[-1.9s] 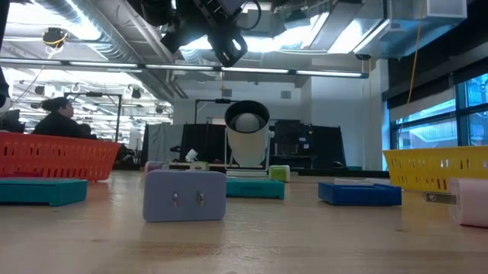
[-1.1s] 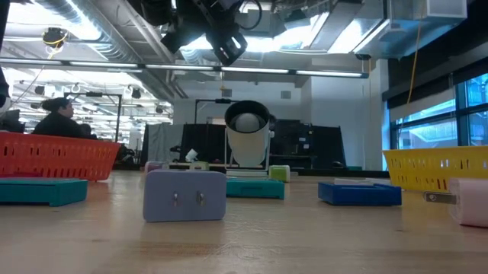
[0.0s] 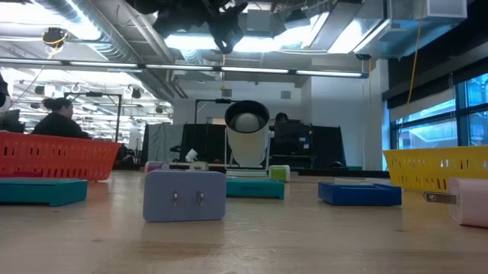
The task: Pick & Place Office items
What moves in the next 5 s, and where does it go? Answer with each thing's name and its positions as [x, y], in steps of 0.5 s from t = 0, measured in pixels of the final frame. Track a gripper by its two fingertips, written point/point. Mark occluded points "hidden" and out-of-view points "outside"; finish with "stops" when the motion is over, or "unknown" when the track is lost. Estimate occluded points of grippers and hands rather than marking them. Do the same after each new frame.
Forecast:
lavender wall charger: [226, 23] [224, 27] [231, 33] [275, 17] [304, 19] [334, 45] [375, 65] [415, 85] [439, 121] [423, 151] [422, 152]
robot's left gripper: [242, 4]/outside [245, 15]/outside [245, 39]/[236, 19] [223, 27]/[218, 18] [199, 55]/[196, 49] [187, 60]/[181, 56] [176, 66]/[170, 62] stops
robot's right gripper: outside outside outside outside [313, 21]/[311, 25] [331, 41]/[329, 44] [381, 65]/[378, 69] [418, 75]/[413, 79] [442, 118]/[436, 119] [425, 148]/[420, 147] [425, 150]/[419, 149]

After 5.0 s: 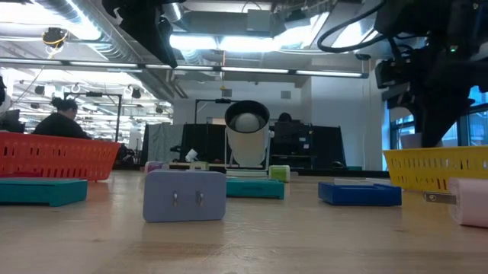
robot's left gripper: [175, 67]/[168, 64] [174, 67]/[168, 63] [174, 68]/[169, 65] [188, 54]/[187, 54] [173, 23]/[170, 11] [162, 45]/[158, 32] [161, 52]/[157, 42] [160, 54]/[156, 44] [158, 58]/[154, 48] stops
robot's right gripper: [425, 150]/[419, 149] [430, 151]/[422, 150] [407, 121]/[400, 121] [337, 60]/[339, 60] [300, 37]/[304, 42] [305, 91]/[308, 96] [295, 122]/[299, 128] [287, 140]/[291, 145] [282, 153]/[286, 157] [283, 152]/[284, 157] [278, 146]/[281, 151]

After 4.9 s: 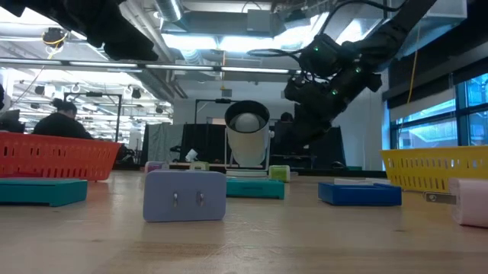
green wall charger: [279, 174] [279, 174] [279, 174] [278, 174] [278, 174] [278, 174] [270, 167] [268, 127] [292, 86] [333, 77] [375, 85]
robot's right gripper: [278, 146]/[281, 151] [278, 164]/[281, 169] [277, 171]/[281, 176] [277, 171]/[279, 175] [276, 172]/[278, 174] [277, 172]/[278, 174] [272, 167]/[273, 169] [265, 126]/[266, 129] [292, 78]/[292, 82] [335, 73]/[333, 79] [379, 77]/[375, 84]

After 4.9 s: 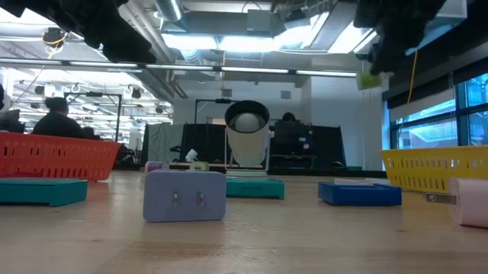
green wall charger: [369, 80] [399, 105] [429, 130] [431, 139] hidden hidden hidden hidden hidden hidden hidden
robot's left gripper: [156, 61]/[151, 49] [156, 61]/[151, 49] [156, 60]/[151, 49] [156, 60]/[151, 50] [156, 61]/[151, 50] [156, 61]/[150, 50] [156, 60]/[150, 49] [155, 60]/[148, 47] [155, 60]/[148, 48] [160, 55]/[157, 42] [161, 51]/[155, 34]
robot's right gripper: [372, 75]/[369, 81] [417, 95]/[412, 102] [437, 129]/[433, 131] [429, 134]/[426, 135] [445, 159]/[442, 159] [442, 159]/[441, 159] [439, 158]/[438, 159] [439, 158]/[438, 159] [411, 117]/[412, 120] [348, 94]/[346, 95] [369, 79]/[358, 97]

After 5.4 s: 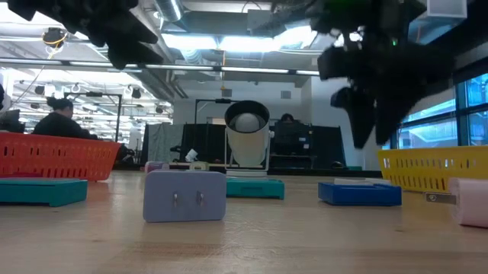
small white box: [361, 185] [361, 185] [361, 185] [360, 185] [359, 184] [357, 183] [349, 176] [294, 117] [279, 86] [263, 55] [249, 41]
robot's left gripper: [162, 61]/[158, 43] [166, 63]/[162, 46] [167, 61]/[163, 44] [167, 60]/[162, 42] [168, 58]/[164, 40] [168, 58]/[164, 38] [172, 52]/[171, 29] [175, 62]/[179, 40] [202, 55]/[206, 29] [210, 48]/[213, 21] [226, 48]/[229, 21]
robot's right gripper: [379, 145]/[358, 148] [375, 172]/[352, 169] [373, 170]/[349, 169] [380, 192]/[355, 188] [373, 194]/[358, 192] [372, 194]/[359, 192] [355, 181]/[345, 177] [298, 120]/[295, 114] [267, 64]/[268, 59] [267, 59]/[268, 52] [246, 44]/[248, 38]

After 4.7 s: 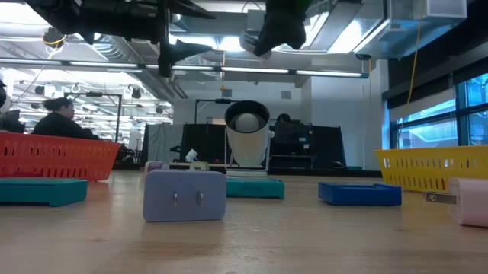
small white box: [255, 44] [244, 40] [241, 40] [240, 41] [239, 41] [231, 36] [218, 27] [166, 21] [114, 62] [87, 98] [73, 128]
robot's left gripper: [213, 47]/[215, 19] [233, 53]/[239, 28] [238, 51]/[244, 29] [240, 41]/[243, 32] [241, 40]/[242, 34] [243, 30]/[244, 24] [228, 38]/[229, 33] [163, 15]/[163, 10] [113, 68]/[114, 65] [82, 101]/[83, 99] [71, 128]/[72, 128]
robot's right gripper: [258, 52]/[259, 45] [246, 44]/[248, 37] [244, 44]/[245, 38] [244, 45]/[245, 39] [244, 44]/[246, 39] [239, 45]/[243, 34] [254, 44]/[259, 28] [265, 6]/[274, 4] outside outside outside

